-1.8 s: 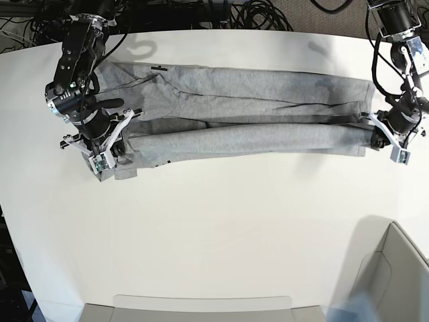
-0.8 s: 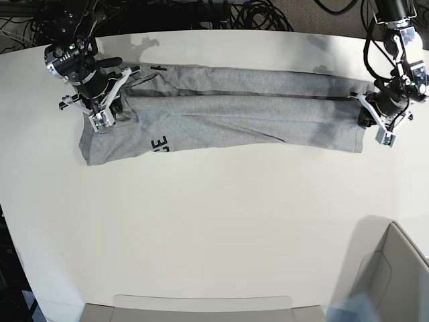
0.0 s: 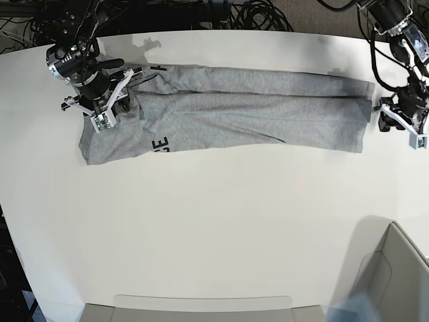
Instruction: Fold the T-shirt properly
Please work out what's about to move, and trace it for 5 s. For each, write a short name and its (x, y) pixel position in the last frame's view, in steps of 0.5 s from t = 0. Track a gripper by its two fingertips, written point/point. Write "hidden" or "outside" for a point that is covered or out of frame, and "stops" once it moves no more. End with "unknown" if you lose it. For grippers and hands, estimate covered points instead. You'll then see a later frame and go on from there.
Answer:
robot's left gripper: (390, 123)/(375, 121) (388, 113)/(375, 113) (390, 119)/(375, 117) (373, 108)/(359, 107) (372, 108)/(357, 107) (379, 113)/(364, 111) (386, 116)/(371, 114) (374, 123)/(360, 122) (359, 114)/(346, 111) (338, 111)/(328, 108) (336, 110)/(335, 109)
robot's right gripper: (125, 110)/(113, 114) (140, 110)/(128, 115) (142, 110)/(131, 115) (142, 107)/(131, 112) (140, 108)/(128, 113) (140, 108)/(128, 113) (140, 107)/(129, 113) (152, 102)/(141, 108) (149, 102)/(138, 108) (148, 102)/(137, 109) (147, 99)/(136, 106)

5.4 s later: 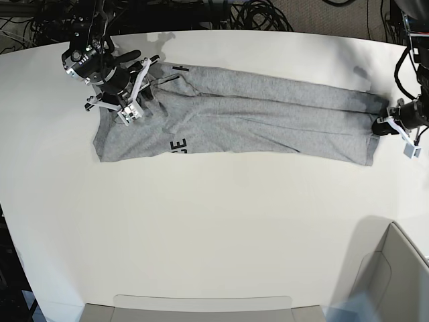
grey T-shirt with black lettering: (227, 113) (227, 113) (227, 113) (215, 110) (203, 109) (197, 109) stops
robot's left gripper: (374, 114)/(373, 113) (375, 119)/(374, 118) (375, 134)/(373, 133) (325, 126)/(323, 124) (274, 106)/(272, 104) (248, 110)/(245, 108) (239, 108)/(235, 106) (237, 111)/(227, 106) (242, 97)/(242, 97) (232, 98)/(231, 98) (203, 112)/(203, 112)

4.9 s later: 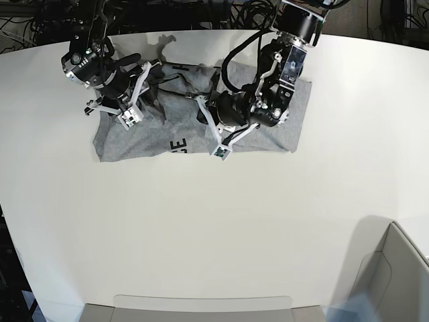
grey T-shirt with black lettering: (196, 107) (196, 107) (196, 107) (199, 107) (211, 105) (222, 105) (217, 110) (213, 116) (219, 119) (233, 114) (247, 105)
robot's left gripper: (200, 111)/(199, 111) (217, 117)/(217, 117) (221, 111)/(221, 111) (221, 111)/(221, 111) (221, 108)/(221, 108) (225, 108)/(224, 108) (241, 94)/(241, 94) (285, 103)/(285, 103) (294, 92)/(294, 92) stops
robot's right gripper: (147, 104)/(136, 110) (104, 124)/(88, 128) (84, 103)/(75, 101) (114, 109)/(105, 109) (161, 105)/(151, 108) (148, 109)/(146, 109) (103, 115)/(101, 114) (155, 130)/(152, 130) (208, 135)/(205, 135) (235, 123)/(231, 123) (259, 105)/(250, 108)

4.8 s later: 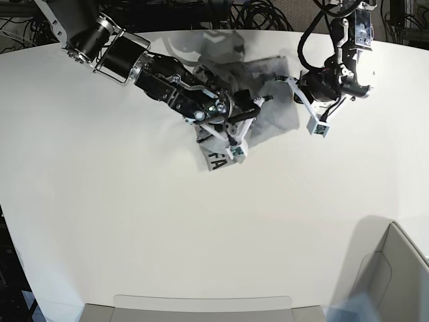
grey T-shirt with black lettering: (242, 109) (254, 98) (253, 99) (249, 102) (243, 110) (237, 117) stops
robot's left gripper: (293, 92)/(293, 92) (293, 92)/(293, 92) (301, 96)/(301, 95) (282, 84)/(281, 84) (268, 97)/(267, 97) (268, 97)/(267, 97) (285, 97)/(284, 96) (321, 110)/(321, 110) (258, 98)/(258, 98) (219, 115)/(219, 114) (211, 107)/(211, 106)
robot's right gripper: (247, 113)/(238, 115) (262, 109)/(254, 112) (250, 121)/(241, 124) (247, 121)/(238, 124) (241, 126)/(233, 130) (275, 141)/(268, 146) (285, 149)/(278, 155) (242, 188)/(242, 189) (187, 146)/(187, 146) (170, 138)/(170, 138) (153, 142)/(153, 141)

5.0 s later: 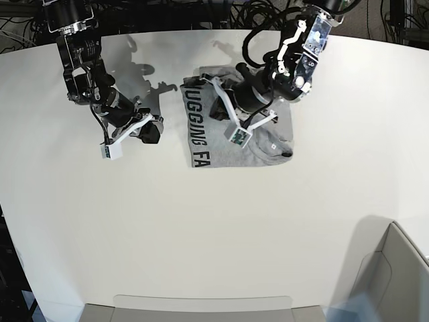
grey T-shirt with black lettering: (239, 117) (240, 115) (241, 115) (242, 118) (246, 122) (251, 126) (256, 130) (300, 151) (345, 172) stops
robot's left gripper: (211, 107)/(211, 106) (298, 97)/(298, 97) (225, 88)/(225, 88) (243, 79)/(242, 79) (290, 131)/(289, 131) (287, 139)/(287, 139) (256, 121)/(256, 121) (309, 135)/(308, 135) (354, 151)/(353, 151) (363, 176)/(362, 176) (343, 89)/(342, 89)
robot's right gripper: (153, 142)/(153, 141) (153, 143)/(153, 142) (186, 157)/(185, 157) (217, 138)/(216, 138) (224, 89)/(224, 89) (183, 130)/(182, 130) (140, 117)/(140, 117) (129, 112)/(129, 112) (131, 107)/(131, 107) (134, 113)/(133, 113) (143, 55)/(143, 55)

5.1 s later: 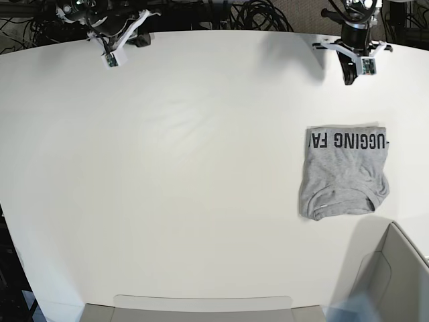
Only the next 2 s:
robot's left gripper: (337, 74)/(336, 74) (340, 22)/(339, 22) outside outside outside
robot's right gripper: (144, 43)/(144, 43) outside outside outside (97, 16)/(97, 16)

